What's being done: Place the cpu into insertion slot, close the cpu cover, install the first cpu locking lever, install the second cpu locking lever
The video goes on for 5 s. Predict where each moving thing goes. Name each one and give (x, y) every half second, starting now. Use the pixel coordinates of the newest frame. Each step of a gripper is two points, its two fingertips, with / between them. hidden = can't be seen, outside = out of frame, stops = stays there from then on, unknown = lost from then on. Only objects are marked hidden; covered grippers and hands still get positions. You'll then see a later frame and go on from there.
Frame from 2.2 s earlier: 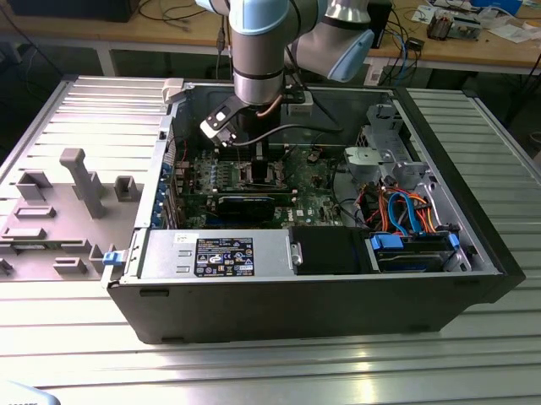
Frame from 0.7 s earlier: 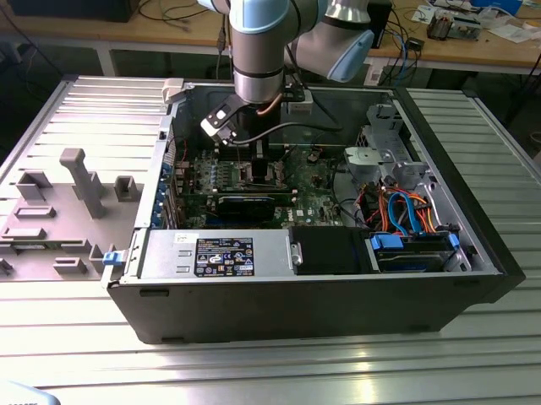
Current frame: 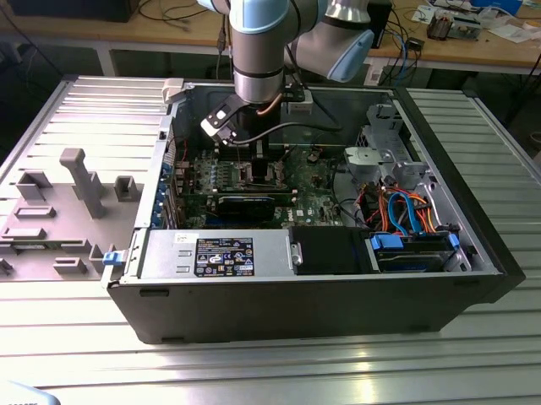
gripper: (259, 184)/(258, 169) (259, 184)/(258, 169) (259, 185)/(258, 167) (259, 183)/(258, 166) (259, 183)/(258, 165) (259, 182)/(258, 166) (259, 179)/(258, 169) (259, 175)/(259, 167) (259, 164)/(259, 163) (259, 161)/(259, 161) (260, 158)/(260, 157)

